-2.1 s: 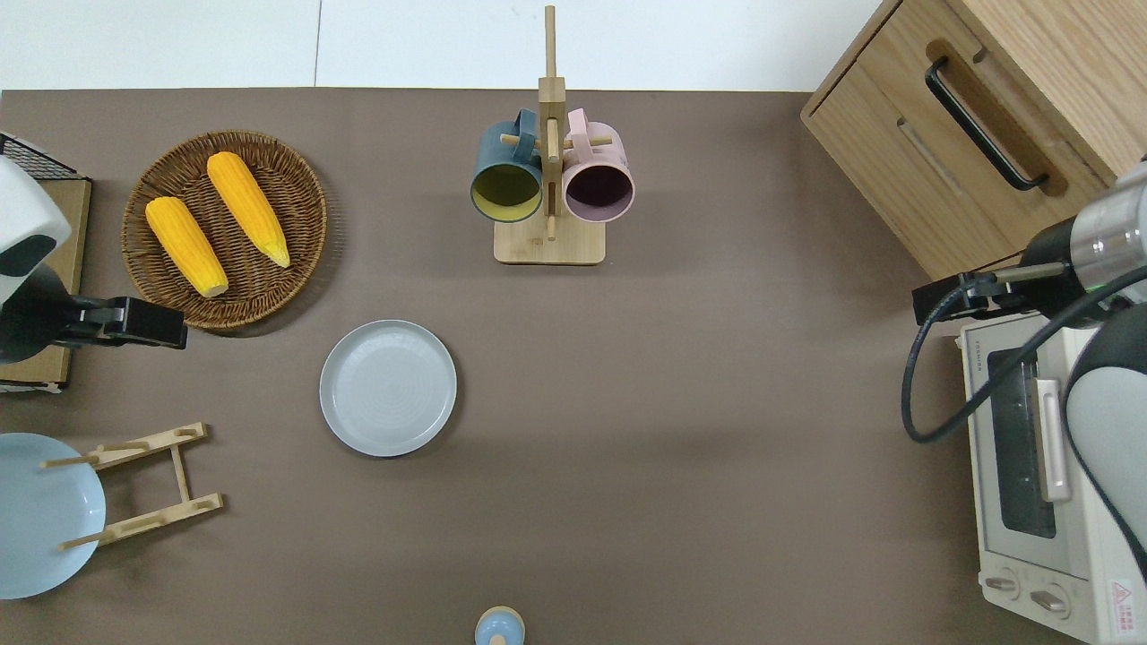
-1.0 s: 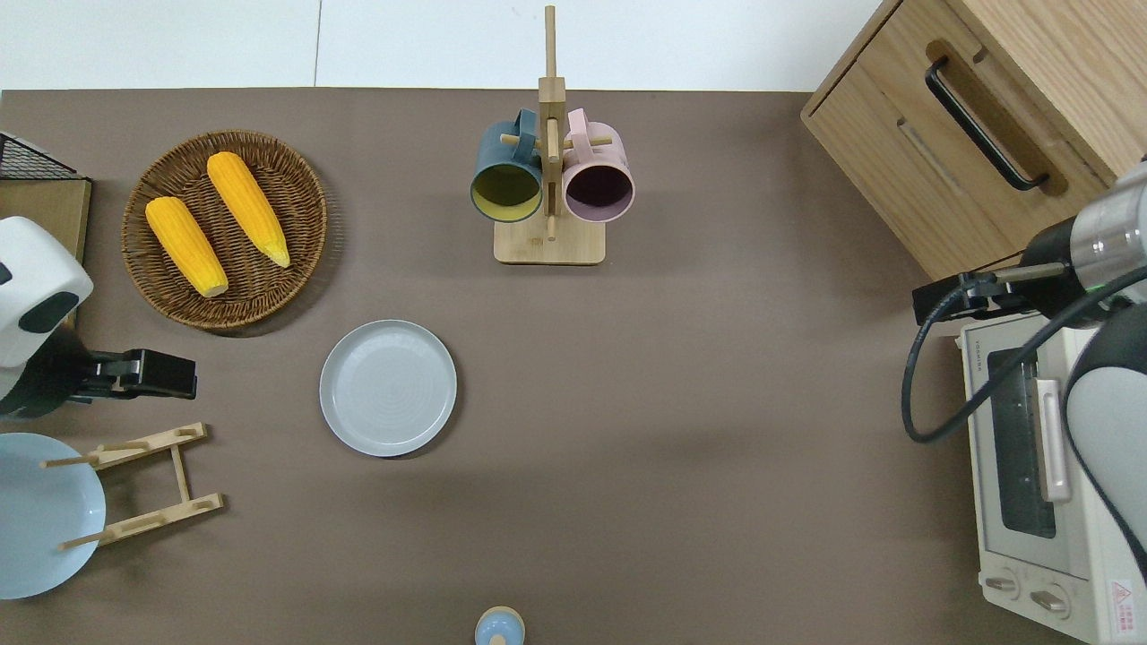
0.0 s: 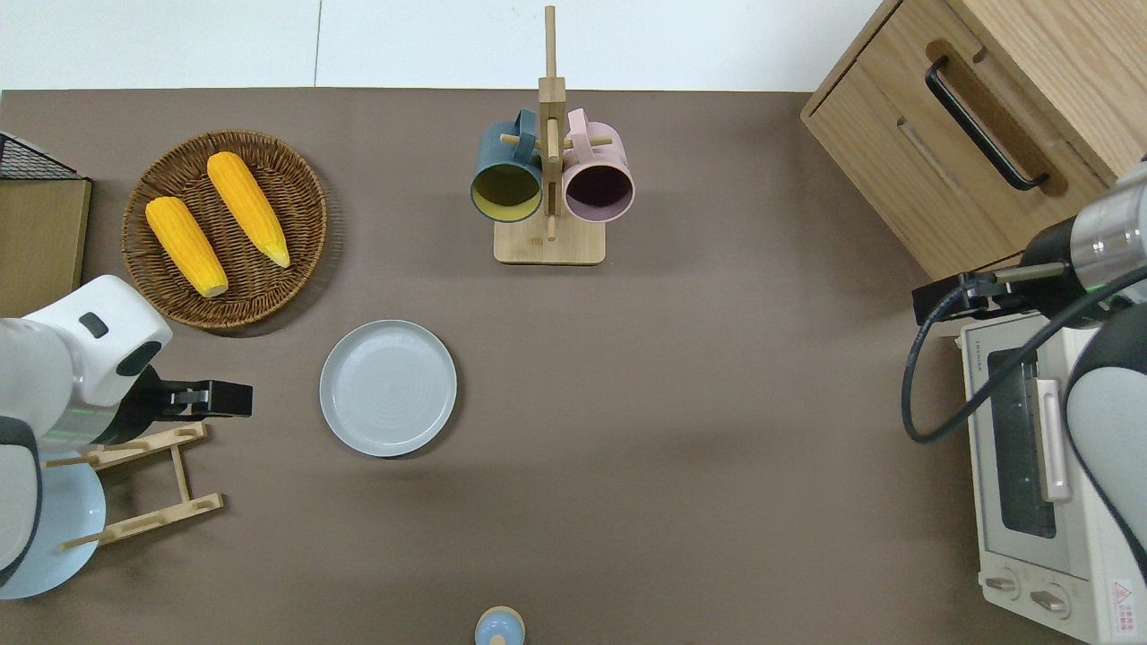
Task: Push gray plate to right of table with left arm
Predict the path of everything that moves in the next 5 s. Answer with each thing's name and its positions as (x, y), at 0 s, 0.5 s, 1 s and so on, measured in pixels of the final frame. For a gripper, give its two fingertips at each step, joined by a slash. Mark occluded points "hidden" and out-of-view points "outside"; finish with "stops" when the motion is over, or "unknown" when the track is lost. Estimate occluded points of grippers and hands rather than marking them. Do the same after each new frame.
gray plate: (389, 387) (389, 387) (389, 387) (389, 387) (389, 387) (389, 387) (389, 387) (389, 387) (389, 387) (405, 393) (427, 400)
robot's left gripper: (240, 409)/(154, 414) (284, 408)/(206, 414) (299, 412)/(225, 417) (322, 414)/(252, 420) (350, 412)/(285, 418) (357, 412)/(295, 419) (360, 413)/(299, 420) (359, 413)/(299, 420) (345, 413)/(321, 416) (337, 410)/(331, 410) (362, 410)/(361, 410)

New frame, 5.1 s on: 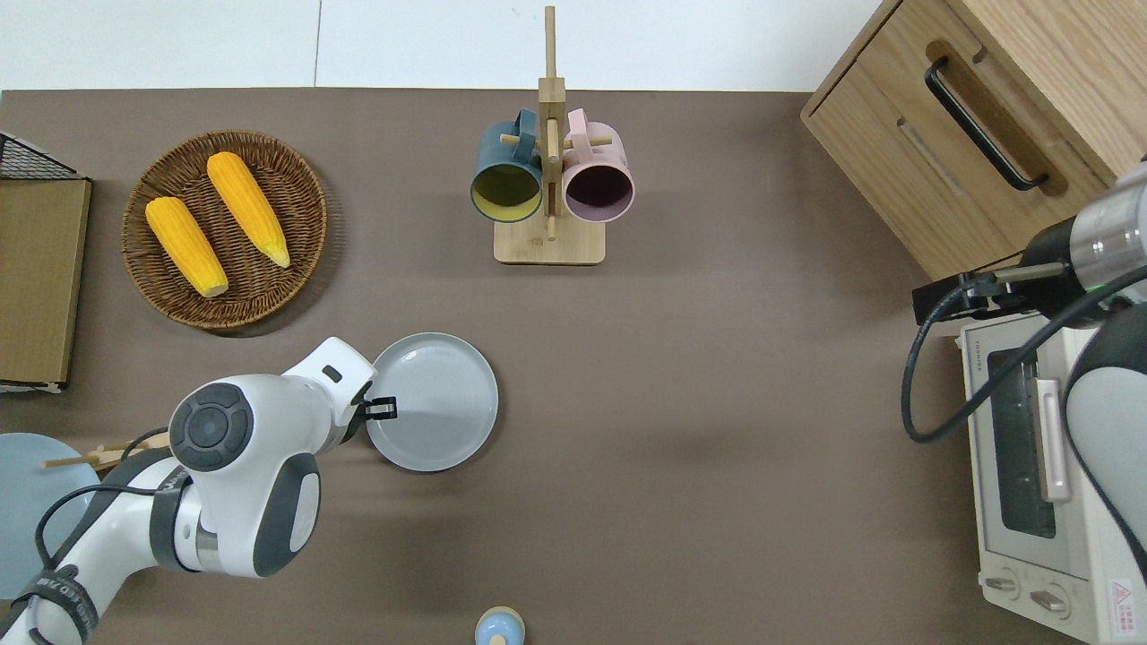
gray plate: (430, 401) (472, 406) (530, 416) (626, 409) (682, 408) (731, 408) stops
robot's left gripper: (369, 411)/(368, 411) (435, 420)/(434, 421) (511, 432)/(510, 432) (571, 422)/(570, 422) (633, 422)/(632, 423) (669, 425)/(668, 425) (688, 420)/(665, 426) (707, 415)/(646, 430) (689, 404)/(628, 419) (637, 396)/(574, 407) (545, 381)/(478, 390)

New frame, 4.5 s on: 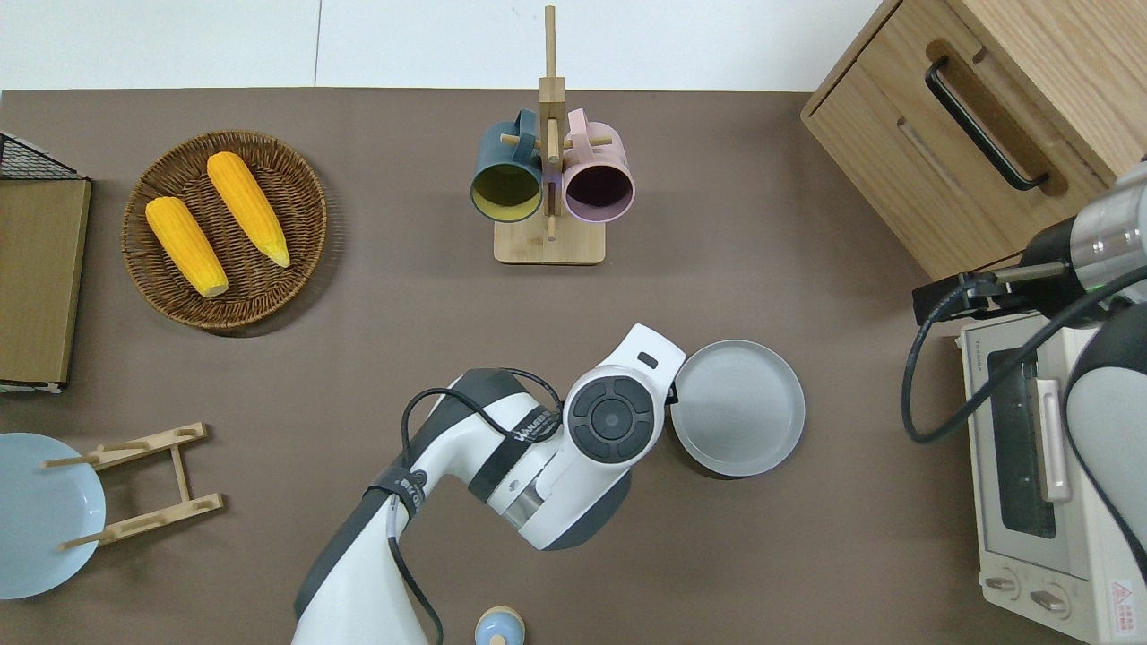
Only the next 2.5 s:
robot's left gripper: (641, 395)/(578, 407) (553, 383)/(486, 392) (398, 375)/(325, 379) (307, 371)/(228, 371) (227, 355)/(137, 355) unknown

